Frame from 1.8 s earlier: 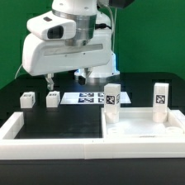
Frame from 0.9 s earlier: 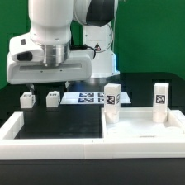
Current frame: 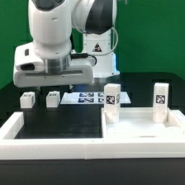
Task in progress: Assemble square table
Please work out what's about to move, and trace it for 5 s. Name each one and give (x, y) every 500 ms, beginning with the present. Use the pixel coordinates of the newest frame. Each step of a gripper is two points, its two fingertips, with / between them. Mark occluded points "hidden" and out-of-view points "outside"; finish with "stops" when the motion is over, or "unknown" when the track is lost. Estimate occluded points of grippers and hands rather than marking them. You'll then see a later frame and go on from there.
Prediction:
white table leg: (53, 99) (53, 99) (53, 99) (56, 99) (57, 99) (59, 96) (64, 89) (62, 84) (52, 80) (51, 82) (62, 85)
gripper: (42, 93)/(66, 92) (43, 94)/(66, 92) (43, 97)/(65, 96) (44, 99)/(66, 98) (50, 100)/(60, 99) (53, 96)/(63, 95) (57, 90)/(68, 88) (55, 88)/(66, 86) (46, 81)/(58, 80) (50, 81)/(63, 81) (63, 88)/(77, 87)

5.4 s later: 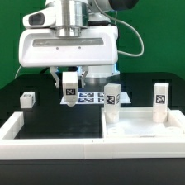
white table leg: (70, 88) (95, 86) (107, 86) (114, 86) (132, 95) (143, 98) (177, 98) (176, 100) (174, 107) (176, 109) (176, 110)
gripper: (63, 88)/(76, 88) (88, 86)/(103, 85) (98, 86)/(113, 85) (107, 87)/(122, 86) (123, 93)/(139, 92) (137, 97)/(152, 96) (170, 97)/outside (167, 99)/(183, 98) (166, 106)/(182, 105) (170, 109)/outside (169, 110)/(183, 109)

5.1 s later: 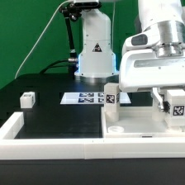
gripper: (168, 110)/(183, 110) (168, 111)/(183, 110) (168, 110)/(183, 109) (160, 112)/outside (161, 101)/outside (160, 103)/outside (160, 109)/outside (159, 110)/outside (160, 105)/outside (161, 104)/outside (167, 104)/(182, 102)

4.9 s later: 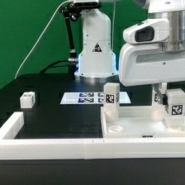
gripper: (167, 104)/(182, 102) (167, 104)/(183, 103) (169, 103)/(183, 105) (171, 102)/(183, 105) (162, 102)/outside (160, 105)/outside (159, 106)/outside (165, 106)/(182, 103) (167, 106)/(181, 104) (168, 105)/(183, 106) (170, 104)/(183, 107)

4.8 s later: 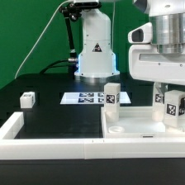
gripper: (170, 104)/(183, 107) (169, 104)/(183, 107) (160, 105)/outside (159, 106)/outside (159, 107)/outside (167, 106)/(182, 104) (166, 106)/(183, 106) (171, 106)/(183, 108) (172, 105)/(183, 109) (162, 105)/outside (158, 107)/outside

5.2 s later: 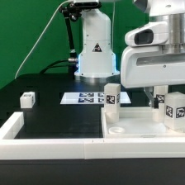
gripper: (159, 107)/outside (166, 107)/outside (168, 106)/(183, 105) (168, 106)/(183, 107) (175, 105)/(183, 109) (168, 104)/outside (162, 106)/outside (160, 107)/outside (166, 107)/outside (169, 106)/outside (171, 106)/(183, 108)

